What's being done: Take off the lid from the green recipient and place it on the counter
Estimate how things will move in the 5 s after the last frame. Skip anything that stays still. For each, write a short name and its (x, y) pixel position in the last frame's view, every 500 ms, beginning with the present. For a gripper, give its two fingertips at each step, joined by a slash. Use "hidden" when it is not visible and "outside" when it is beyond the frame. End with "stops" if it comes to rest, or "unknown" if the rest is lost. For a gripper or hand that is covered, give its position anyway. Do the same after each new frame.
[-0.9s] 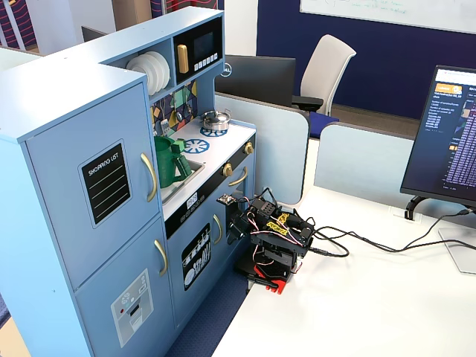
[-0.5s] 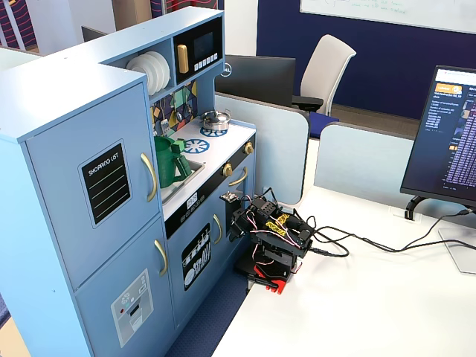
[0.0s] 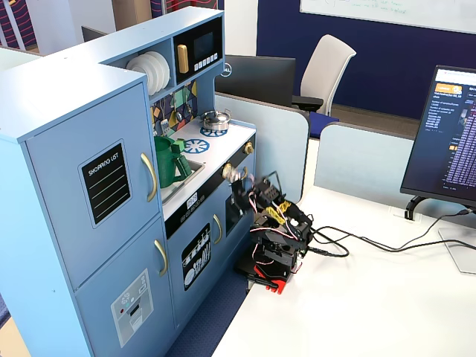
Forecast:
green lid: (165, 144) (165, 144) (165, 144) (165, 144) (165, 144) (165, 144) (164, 138) (183, 131) (209, 132) (208, 145) (207, 147)
black robot gripper: (239, 216)/(241, 213) (202, 175)/(216, 164) (187, 161)/(205, 146) (175, 157)/(192, 141) (166, 155)/(181, 140) (165, 148)/(177, 138) (168, 137)/(176, 130) (189, 130)/(196, 126) (215, 131)/(222, 130) (212, 143)/(220, 142) (205, 151)/(219, 144)

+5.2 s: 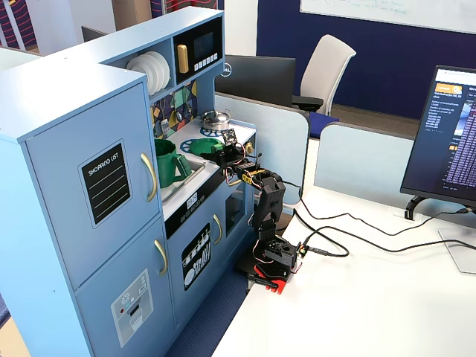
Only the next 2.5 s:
black robot gripper: (200, 155)/(219, 144) (213, 160)/(232, 152) (216, 190)/(231, 188) (219, 213)/(230, 214) (223, 228)/(230, 228) (228, 243)/(231, 242)

